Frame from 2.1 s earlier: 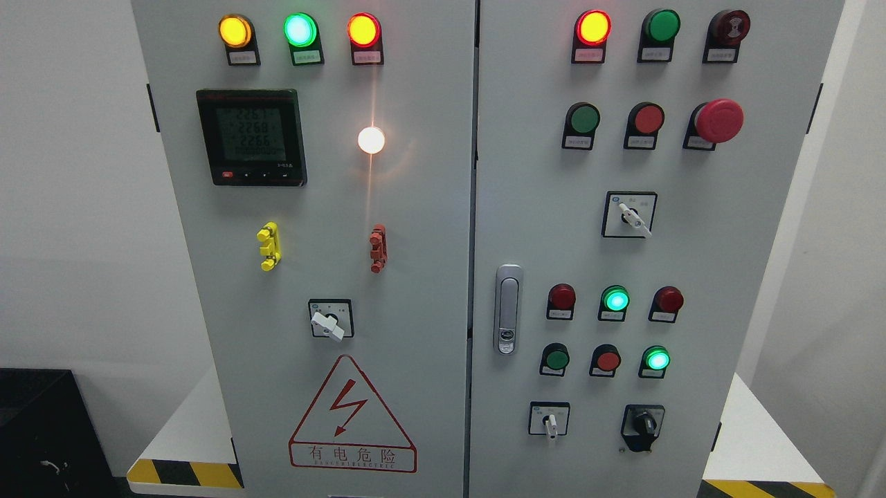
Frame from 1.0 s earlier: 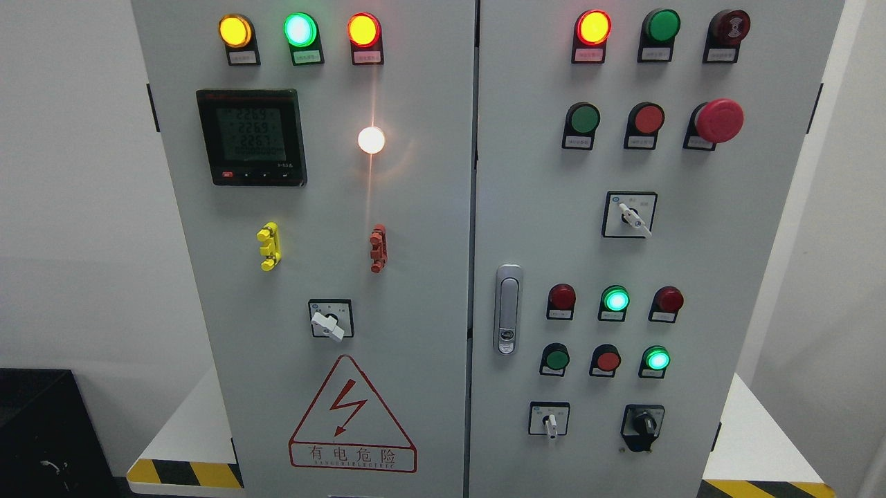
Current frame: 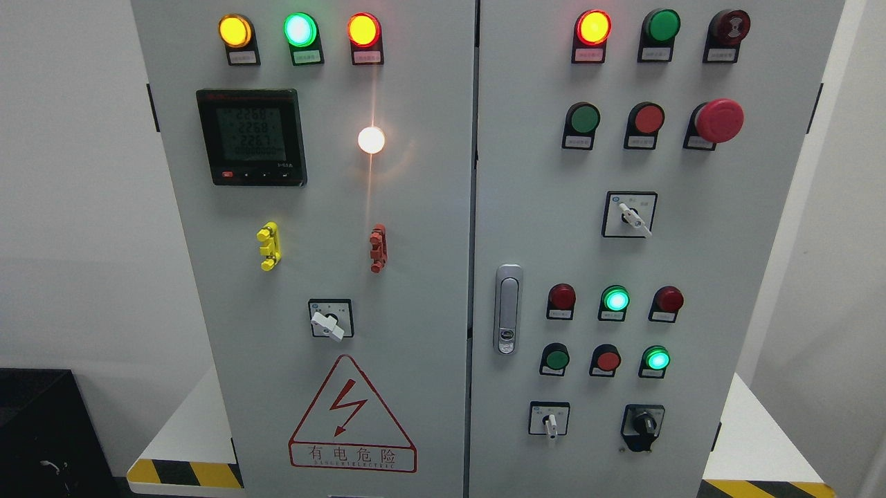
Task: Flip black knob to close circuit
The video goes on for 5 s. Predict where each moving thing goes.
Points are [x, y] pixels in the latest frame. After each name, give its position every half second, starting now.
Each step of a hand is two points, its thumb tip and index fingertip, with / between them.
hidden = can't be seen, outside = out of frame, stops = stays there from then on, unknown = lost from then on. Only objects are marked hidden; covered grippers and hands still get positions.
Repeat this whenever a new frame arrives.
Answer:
right robot hand: outside outside outside outside outside outside [605, 487]/[659, 492] [616, 467]/[667, 487] [622, 453]/[673, 482] [624, 445]/[675, 477] [626, 439]/[676, 472]

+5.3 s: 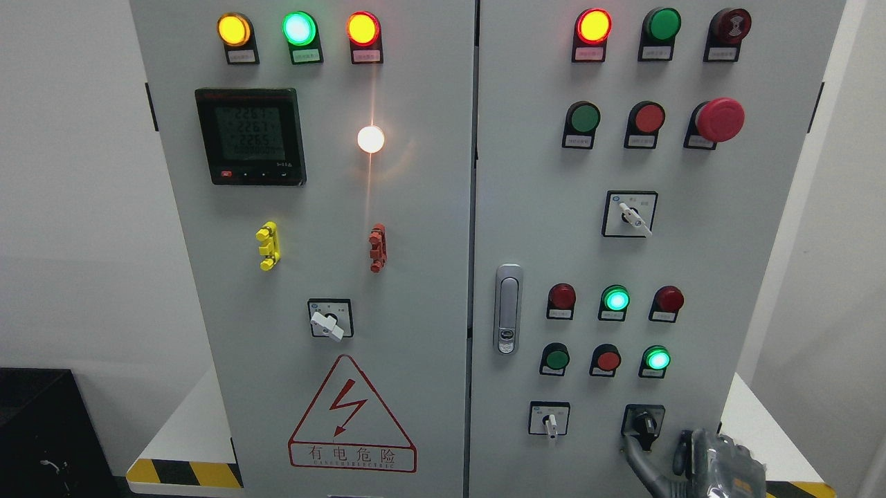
right robot hand: [627, 436]/[677, 469] [628, 434]/[679, 468] [628, 432]/[680, 466] [627, 429]/[681, 463] [629, 429]/[687, 464] [635, 434]/[691, 466] [642, 440]/[696, 468] stops

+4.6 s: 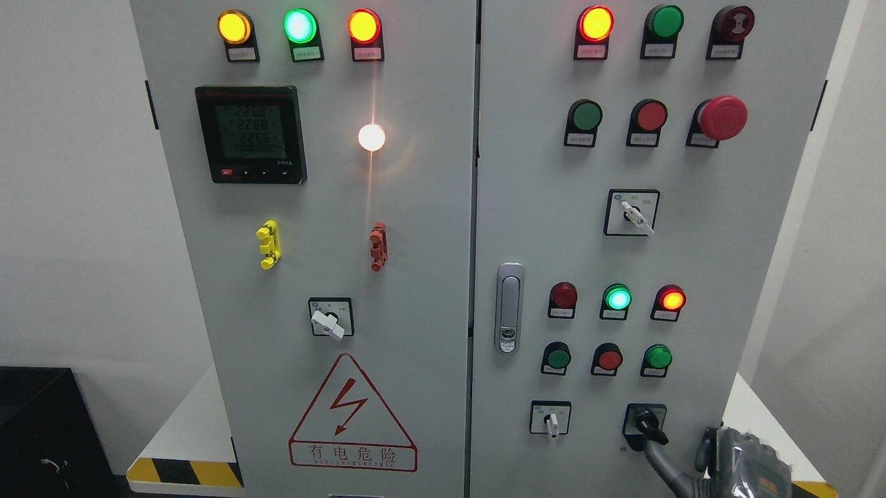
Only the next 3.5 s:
right robot hand: [648, 443]/[700, 469] [640, 439]/[693, 467] [630, 432]/[685, 465] [637, 443]/[688, 476] [631, 449]/[676, 480] [619, 459]/[651, 467] [627, 478]/[652, 458] [639, 497]/[672, 462]

